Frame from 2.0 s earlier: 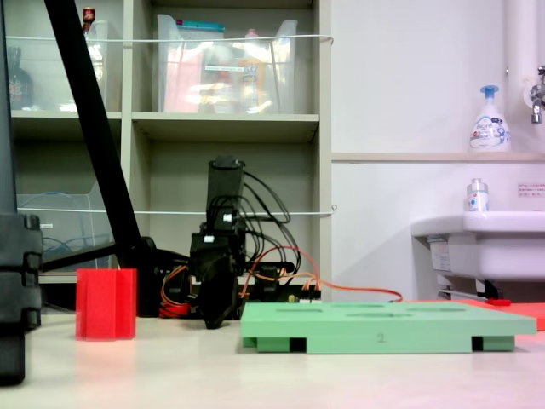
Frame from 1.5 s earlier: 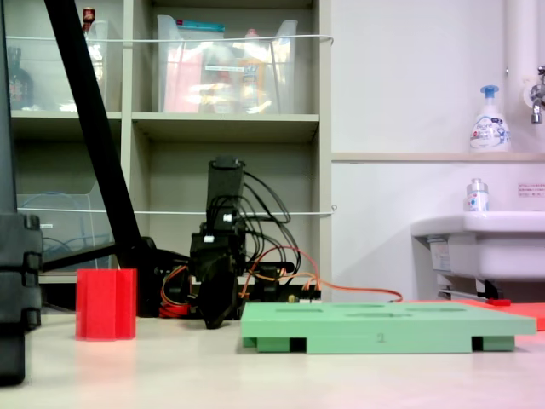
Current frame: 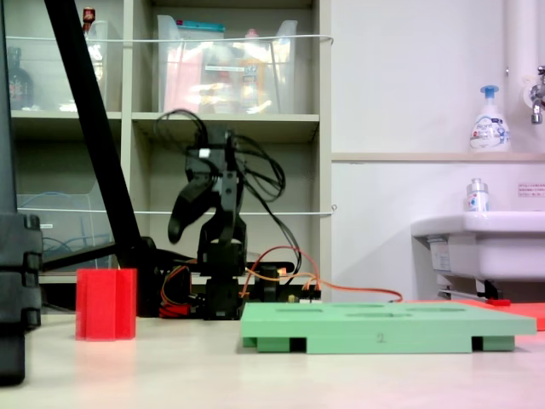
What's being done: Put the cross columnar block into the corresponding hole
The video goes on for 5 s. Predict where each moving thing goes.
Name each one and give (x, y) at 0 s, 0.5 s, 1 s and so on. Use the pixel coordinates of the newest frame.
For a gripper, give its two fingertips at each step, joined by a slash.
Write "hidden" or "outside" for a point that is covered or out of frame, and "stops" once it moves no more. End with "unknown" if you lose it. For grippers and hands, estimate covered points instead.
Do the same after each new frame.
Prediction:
red cross-shaped block: (106, 304) (106, 304) (106, 304) (106, 304) (108, 303) (115, 301) (127, 297) (206, 257) (284, 224) (331, 247) (365, 251)
black robot gripper: (174, 241)/(226, 245) (124, 207)/(211, 241) (81, 254)/(175, 291) (42, 269)/(155, 307) (60, 281)/(148, 305) (78, 284)/(151, 300) (96, 279)/(165, 290) (176, 236)/(244, 249) (254, 214)/(321, 215) (296, 241)/(367, 234) (329, 248)/(399, 235)

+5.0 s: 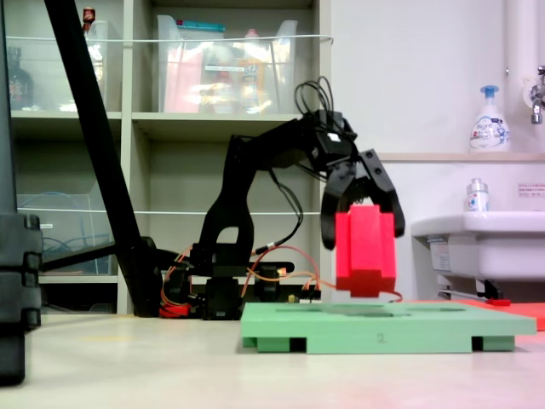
red cross-shaped block: (365, 251) (375, 267) (376, 270) (378, 279) (383, 276) (384, 274) (385, 275) (386, 259) (381, 255) (374, 263) (371, 271)
black robot gripper: (329, 248)/(399, 235) (337, 262)/(409, 251) (339, 264)/(410, 255) (340, 280)/(413, 273) (346, 275)/(419, 268) (345, 263)/(421, 253) (346, 272)/(421, 264) (348, 255)/(420, 247) (344, 247)/(414, 240) (338, 254)/(409, 249) (335, 259)/(407, 253)

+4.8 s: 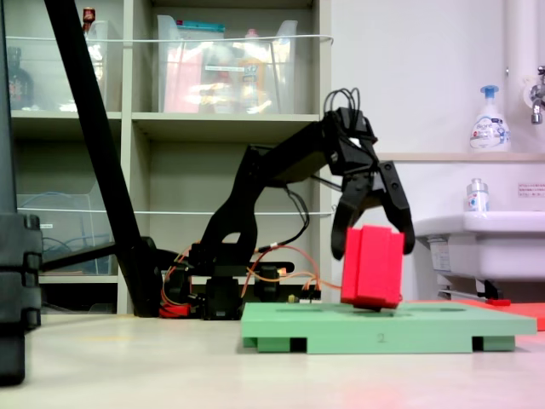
red cross-shaped block: (372, 268) (369, 276) (380, 276) (378, 276) (377, 277) (381, 303) (384, 303) (382, 305) (380, 306) stops
black robot gripper: (337, 258)/(408, 253) (332, 260)/(404, 253) (343, 259)/(416, 251) (341, 258)/(415, 251) (340, 258)/(415, 252) (344, 287)/(419, 282) (348, 285)/(422, 281) outside outside outside (176, 239)/(216, 288)

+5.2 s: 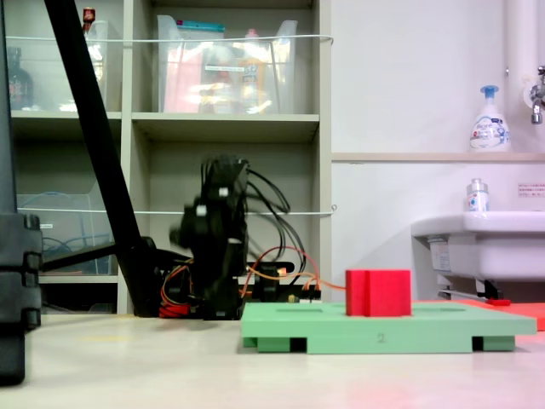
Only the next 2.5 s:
black robot gripper: (176, 239)/(216, 288) (207, 327)/(213, 326) (205, 327)/(211, 326) stops

